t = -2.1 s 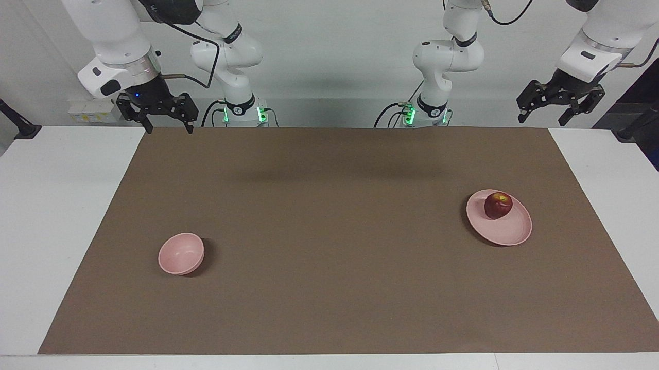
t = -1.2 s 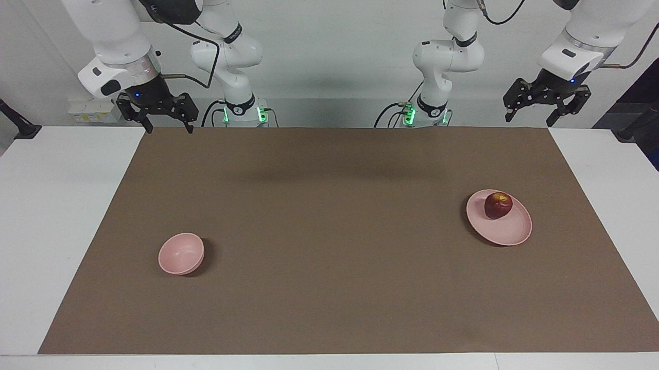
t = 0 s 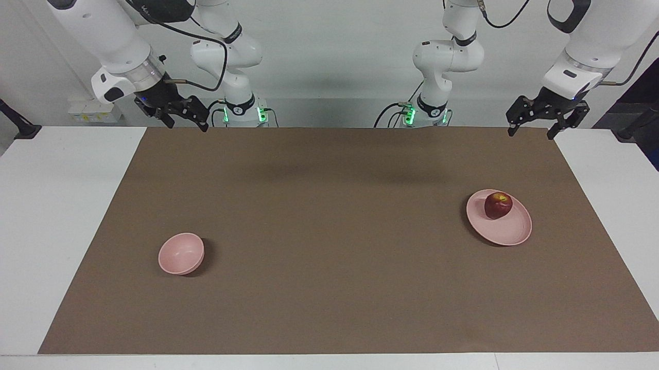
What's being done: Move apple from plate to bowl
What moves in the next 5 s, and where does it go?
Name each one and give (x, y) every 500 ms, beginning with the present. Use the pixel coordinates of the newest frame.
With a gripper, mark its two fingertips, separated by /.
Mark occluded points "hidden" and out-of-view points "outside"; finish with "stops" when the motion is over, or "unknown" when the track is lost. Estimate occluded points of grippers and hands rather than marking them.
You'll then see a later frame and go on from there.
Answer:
red apple: (498, 205) (498, 205) (498, 205) (498, 205) (499, 205) (499, 205) (504, 203) (485, 192) (461, 188) (439, 178) (419, 178)
robot's left gripper: (509, 145)/(544, 147) (502, 171)/(535, 174) (494, 191)/(525, 193) (493, 204)/(522, 205) (487, 207)/(515, 208) (491, 208)/(513, 208) (496, 205)/(518, 207) (480, 191)/(500, 196) (449, 184)/(464, 193) (435, 174)/(445, 185) (400, 176)/(410, 188)
robot's right gripper: (188, 131)/(216, 135) (234, 140)/(254, 151) (275, 153)/(290, 169) (317, 163)/(327, 184) (341, 163)/(349, 185) (357, 168)/(365, 191) (364, 172)/(371, 195) (364, 172)/(370, 195) (364, 172)/(370, 195) (365, 172)/(371, 195) (372, 171)/(378, 194)

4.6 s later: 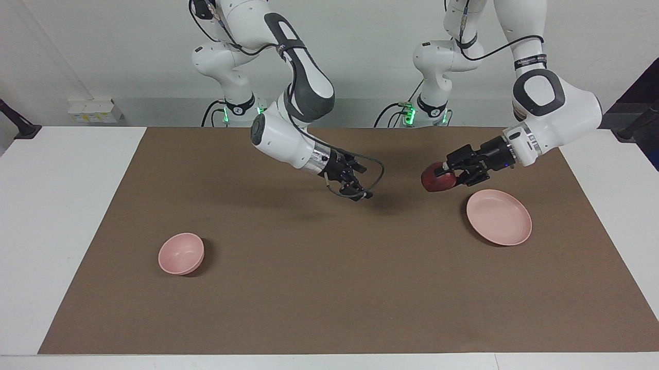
red apple: (439, 178) (411, 178) (384, 179) (378, 178) (378, 178) (379, 177) (360, 187) (314, 206) (269, 213) (232, 221) (191, 231)
robot's left gripper: (428, 171)/(437, 184) (393, 176)/(403, 188) (383, 176)/(394, 188) (375, 175)/(386, 186) (373, 175)/(385, 187) (368, 170)/(385, 184) (386, 175)/(410, 188) (440, 191)/(470, 199) (480, 164)/(518, 170) (503, 136)/(543, 141) (509, 131)/(549, 136)
robot's right gripper: (367, 172)/(372, 195) (374, 170)/(379, 193) (372, 173)/(376, 196) (372, 170)/(377, 191) (373, 172)/(377, 189) (374, 171)/(379, 189) (356, 183)/(363, 199) (308, 204)/(316, 218) (250, 216)/(262, 227) (188, 230)/(208, 236) (159, 243)/(184, 247)

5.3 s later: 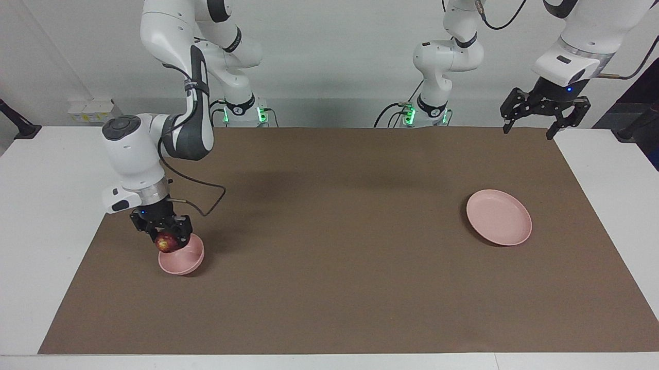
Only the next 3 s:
red apple: (171, 238) (184, 257) (185, 251) stops
robot's left gripper: (515, 131)/(555, 135) (514, 129)/(553, 134) (511, 121)/(549, 125) (510, 117)/(548, 120) stops
robot's right gripper: (166, 249)/(190, 253) (160, 249)/(191, 252) (152, 222)/(186, 224) (144, 169)/(179, 171) (140, 138)/(177, 140) stops

